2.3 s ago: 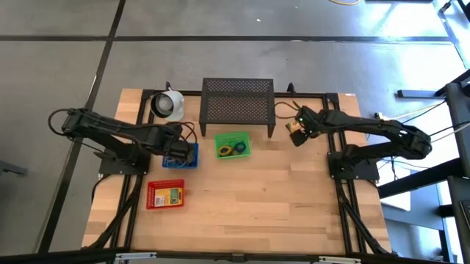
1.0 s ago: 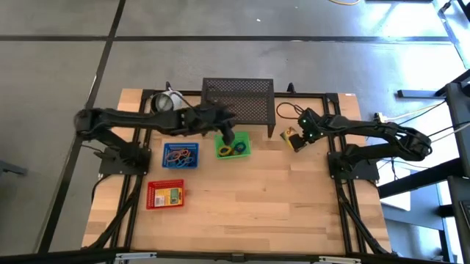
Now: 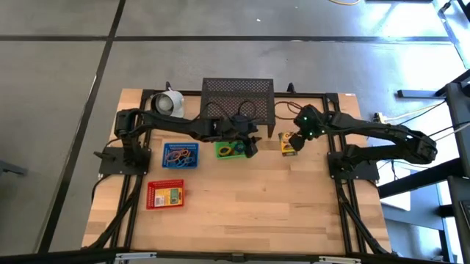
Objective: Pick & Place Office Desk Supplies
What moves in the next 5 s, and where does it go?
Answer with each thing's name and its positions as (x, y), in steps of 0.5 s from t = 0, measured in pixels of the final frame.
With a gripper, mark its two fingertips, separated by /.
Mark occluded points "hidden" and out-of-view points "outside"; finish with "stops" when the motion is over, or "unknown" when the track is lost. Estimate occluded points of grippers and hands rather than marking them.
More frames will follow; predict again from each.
yellow crayon box: (288, 144) (288, 144) (287, 147) (282, 157) (278, 171) (278, 171) (278, 171) (278, 171) (278, 171) (270, 172) (270, 172)
robot's left gripper: (258, 132)/(261, 139) (259, 138)/(262, 146) (256, 146)/(258, 153) (254, 147)/(256, 155) (254, 147)/(256, 155) (252, 154)/(254, 162) (257, 161)/(258, 169) (260, 166)/(261, 174) (258, 170)/(258, 178) (259, 170)/(259, 178) (256, 171)/(255, 179)
robot's right gripper: (290, 142)/(297, 136) (289, 143)/(292, 133) (287, 148)/(291, 139) (284, 160)/(288, 151) (279, 171)/(282, 162) (285, 165)/(291, 160) (296, 167)/(302, 164) (295, 172)/(300, 167) (294, 172)/(299, 168) (279, 173)/(284, 169) (283, 172)/(288, 168)

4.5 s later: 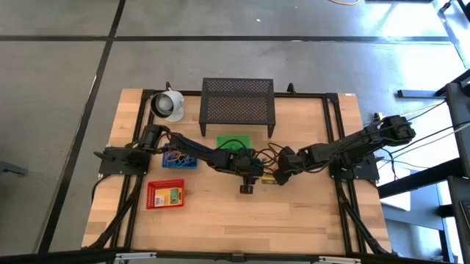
yellow crayon box: (270, 172) (270, 172) (268, 172) (265, 172) (264, 173) (262, 173) (261, 173) (262, 175) (262, 175) (260, 176) (259, 178)
robot's left gripper: (259, 170)/(259, 178) (256, 171)/(255, 179) (256, 171)/(256, 179) (256, 171)/(256, 179) (256, 171)/(255, 179) (255, 170)/(254, 178) (254, 166)/(253, 174) (252, 162)/(251, 170) (251, 166)/(250, 173) stops
robot's right gripper: (279, 173)/(284, 169) (283, 172)/(288, 168) (273, 173)/(278, 170) (269, 174)/(274, 170) (268, 177)/(273, 173) (266, 173)/(270, 170) (259, 171)/(264, 168) (261, 169)/(266, 167) (277, 176)/(282, 171) (271, 175)/(276, 170) (265, 176)/(269, 172)

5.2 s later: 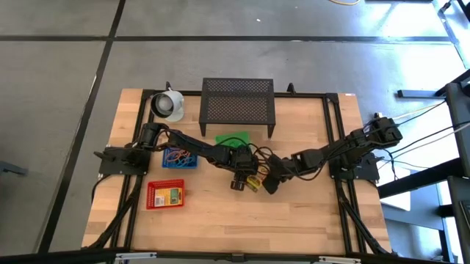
yellow crayon box: (258, 178) (258, 177) (256, 175) (255, 173) (253, 172) (252, 169) (250, 168) (247, 169) (249, 172) (252, 177) (253, 178)
robot's right gripper: (263, 181)/(267, 177) (259, 181)/(264, 178) (253, 178)/(259, 174) (253, 177)/(259, 174) (252, 177)/(258, 174) (251, 174)/(257, 173) (250, 172)/(257, 172) (251, 169)/(257, 172) (254, 170)/(261, 173) stops

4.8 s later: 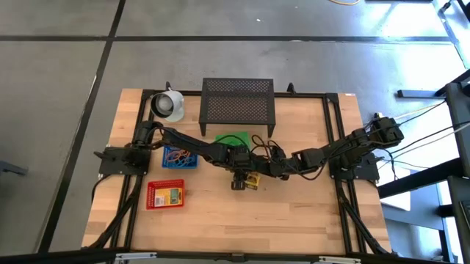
yellow crayon box: (253, 177) (253, 178) (254, 173) (254, 165) (255, 156) (255, 150) (255, 152) (256, 149) (243, 152) (224, 157) (173, 176)
robot's left gripper: (248, 167)/(248, 175) (243, 167)/(243, 175) (229, 156)/(228, 165) (215, 144)/(215, 153) (225, 144)/(226, 154) (243, 148)/(243, 160) (249, 147)/(248, 159) (254, 151)/(254, 160) (254, 155)/(254, 157) (231, 160)/(231, 161) (167, 179)/(167, 180)
robot's right gripper: (257, 170)/(259, 171) (255, 173)/(256, 173) (257, 167)/(257, 166) (257, 161)/(257, 160) (260, 152)/(261, 150) (260, 148)/(260, 146) (261, 152)/(260, 150) (262, 150)/(262, 147) (261, 151)/(261, 148) (274, 157)/(273, 146) (279, 160)/(278, 150)

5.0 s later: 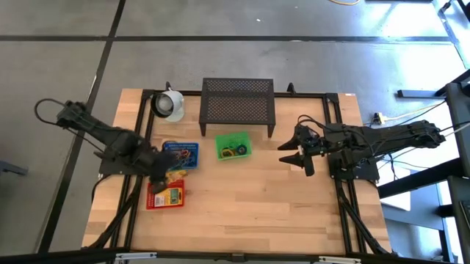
yellow crayon box: (173, 176) (165, 189) (167, 196) stops
robot's left gripper: (167, 179)/(167, 180) (154, 188)/(154, 190) (160, 196)/(160, 198) (162, 199)/(162, 201) (162, 199)/(162, 201) (162, 197)/(162, 202) (160, 191)/(161, 199) (165, 181)/(166, 189) (190, 161)/(192, 170) (223, 157)/(224, 166) (236, 157)/(238, 165)
robot's right gripper: (279, 160)/(278, 150) (278, 156)/(278, 145) (278, 155)/(278, 144) (278, 154)/(278, 144) (277, 153)/(278, 143) (277, 153)/(278, 143) (277, 153)/(278, 143) (277, 152)/(278, 142) (277, 146)/(279, 136) (277, 147)/(279, 137) (278, 150)/(280, 140)

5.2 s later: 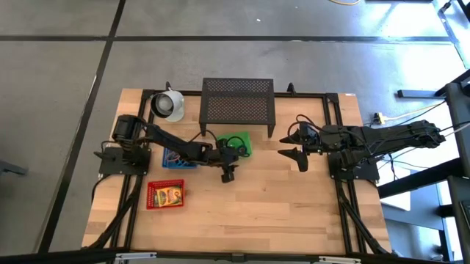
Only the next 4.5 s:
green plastic basket: (234, 145) (239, 152) (246, 168) (248, 175) (246, 170) (246, 169) (246, 169) (247, 167) (252, 165) (260, 167)
yellow tape roll: hidden hidden (239, 181) (239, 178) hidden hidden (238, 170) (240, 168) (245, 165) (252, 162)
dark blue tape roll: (242, 150) (247, 158) (251, 176) (252, 183) (252, 177) (253, 176) (253, 176) (254, 175) (257, 174) (266, 176)
robot's left gripper: (236, 158)/(238, 166) (240, 163)/(240, 164) (245, 181)/(245, 181) (242, 187)/(242, 187) (241, 182)/(241, 183) (249, 173)/(248, 180) (244, 170)/(245, 175) (242, 177)/(243, 182) stops
robot's right gripper: (278, 152)/(280, 141) (278, 152)/(280, 142) (284, 163)/(284, 151) (285, 173)/(283, 161) (283, 174)/(281, 163) (282, 178)/(278, 166) (271, 181)/(265, 171) (268, 180)/(262, 171) (266, 176)/(264, 174) (271, 182)/(270, 182)

